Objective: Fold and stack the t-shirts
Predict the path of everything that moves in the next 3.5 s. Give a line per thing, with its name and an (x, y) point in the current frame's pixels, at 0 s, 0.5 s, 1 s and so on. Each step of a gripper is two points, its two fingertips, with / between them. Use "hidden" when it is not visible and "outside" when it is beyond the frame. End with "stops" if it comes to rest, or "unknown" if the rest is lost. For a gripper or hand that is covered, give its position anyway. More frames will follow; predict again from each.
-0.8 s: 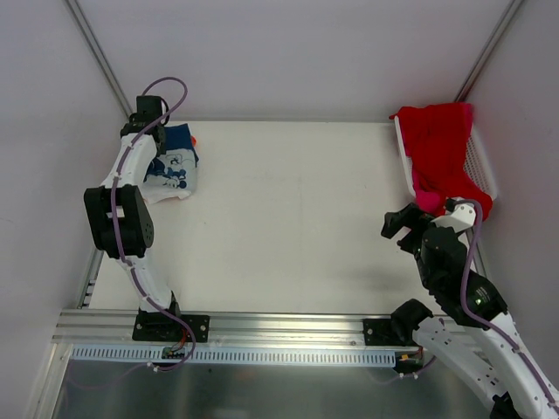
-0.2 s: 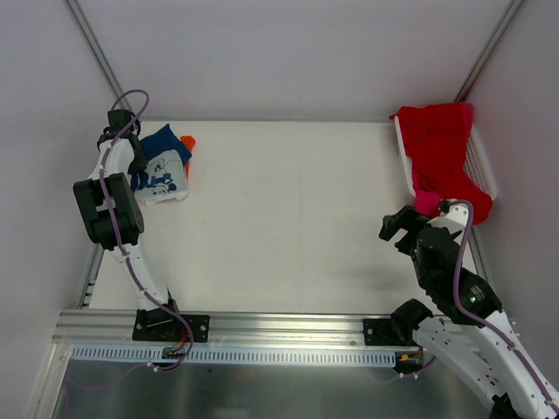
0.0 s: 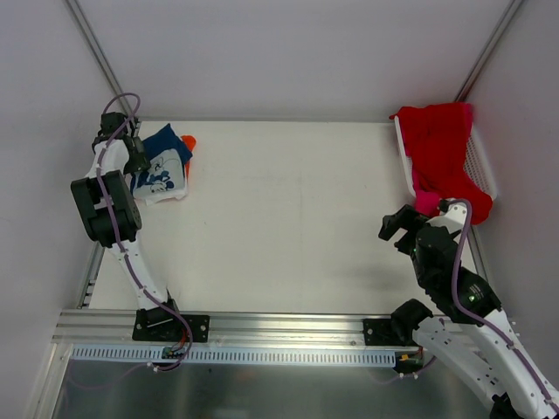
robot's left gripper: (120, 178)/(144, 171) (96, 166)/(124, 153) (88, 165)/(119, 146) (132, 198)/(164, 185) (145, 208)/(177, 199) stops
robot's right gripper: (387, 217)/(417, 229) (386, 217)/(417, 229) (373, 221)/(402, 232) (360, 219)/(392, 221) (365, 243)/(396, 241) (366, 246)/(397, 242) stops

